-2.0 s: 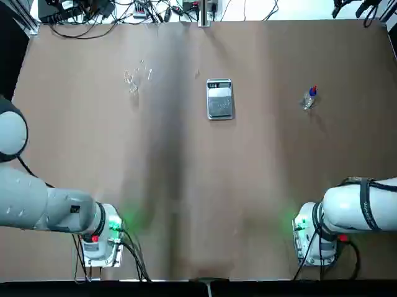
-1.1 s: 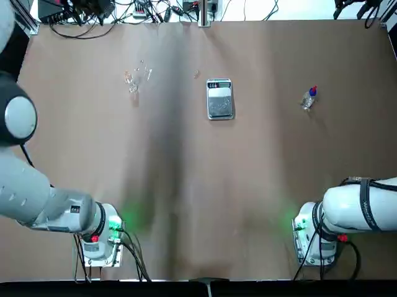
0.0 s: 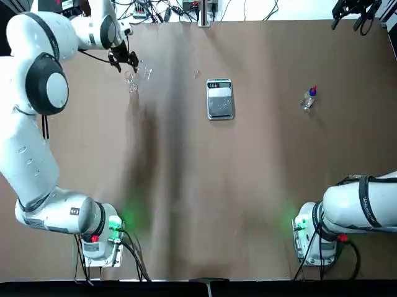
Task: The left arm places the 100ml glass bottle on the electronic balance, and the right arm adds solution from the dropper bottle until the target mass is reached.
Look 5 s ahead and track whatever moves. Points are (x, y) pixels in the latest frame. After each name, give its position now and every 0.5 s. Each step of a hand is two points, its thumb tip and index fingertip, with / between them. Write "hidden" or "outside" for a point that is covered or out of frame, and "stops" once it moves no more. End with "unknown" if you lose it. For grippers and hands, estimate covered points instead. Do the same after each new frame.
clear glass bottle: (131, 83) (131, 83) (131, 83) (131, 82) (130, 74) (142, 67) (172, 74) (202, 83) (213, 95) (216, 97) (217, 97)
left robot hand: (120, 72)/(136, 73) (120, 79)/(136, 80) (123, 81)/(134, 81) (124, 80)/(134, 81) (124, 71)/(134, 72) (136, 65)/(145, 66) (168, 73)/(177, 72) (196, 83)/(206, 82) (208, 92)/(218, 91) (211, 94)/(221, 93) (210, 90)/(223, 89)
right robot hand: (355, 30)/(332, 29) (344, 45)/(324, 44) (334, 66)/(318, 64) (328, 79)/(314, 79) (325, 85)/(312, 85) (323, 89)/(313, 88) (322, 90)/(313, 89) stops

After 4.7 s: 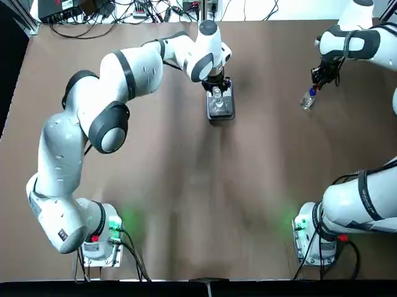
glass dropper with red bulb: (311, 95) (311, 95) (311, 95) (311, 95) (311, 95) (311, 95) (312, 94) (314, 91) (316, 88) (318, 85) (320, 82)
left robot hand: (212, 94)/(222, 93) (209, 86)/(224, 85) (199, 66)/(217, 63) (181, 37)/(200, 32) outside outside outside outside outside outside outside
right robot hand: (319, 89)/(314, 88) (318, 89)/(314, 88) (318, 90)/(314, 88) (317, 90)/(314, 88) (317, 90)/(314, 88) (317, 90)/(314, 88) (319, 89)/(315, 87) (321, 86)/(317, 84) (323, 83)/(319, 81) (325, 79)/(321, 78) (327, 76)/(323, 74)

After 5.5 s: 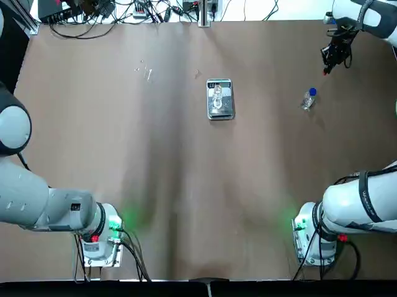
glass dropper with red bulb: (321, 79) (317, 76) (307, 72) (295, 67) (283, 64) (273, 59) (256, 54) (240, 56) (228, 65) (224, 73) (222, 78)
right robot hand: (328, 73)/(324, 71) (324, 70)/(320, 67) (315, 66)/(311, 63) (302, 61)/(298, 59) (290, 58)/(286, 56) (278, 53)/(274, 51) (262, 49)/(259, 46) (245, 50)/(242, 48) (233, 60)/(230, 58) (229, 67)/(225, 65) (226, 73)/(222, 71)

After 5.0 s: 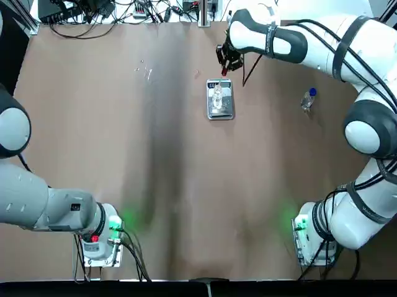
glass dropper with red bulb: (222, 78) (221, 79) (221, 79) (222, 74) (233, 52) (272, 48) (308, 47) (321, 68) (324, 79) (323, 80) (321, 82)
right robot hand: (226, 73)/(222, 71) (226, 74)/(222, 72) (225, 75)/(222, 73) (225, 70)/(222, 68) (238, 46)/(235, 44) (279, 40)/(277, 38) (318, 38)/(315, 37) (330, 61)/(326, 59) (332, 73)/(329, 71) (331, 74)/(328, 71) (329, 77)/(326, 74)

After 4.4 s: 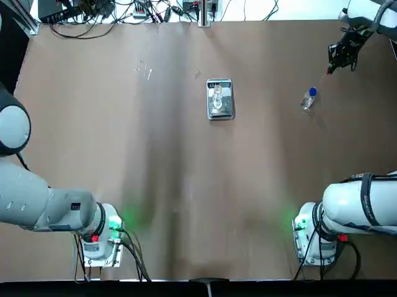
glass dropper with red bulb: (323, 79) (321, 82) (320, 84) stops
right robot hand: (331, 73)/(328, 71) (330, 76)/(326, 74) (328, 79)/(325, 77) stops

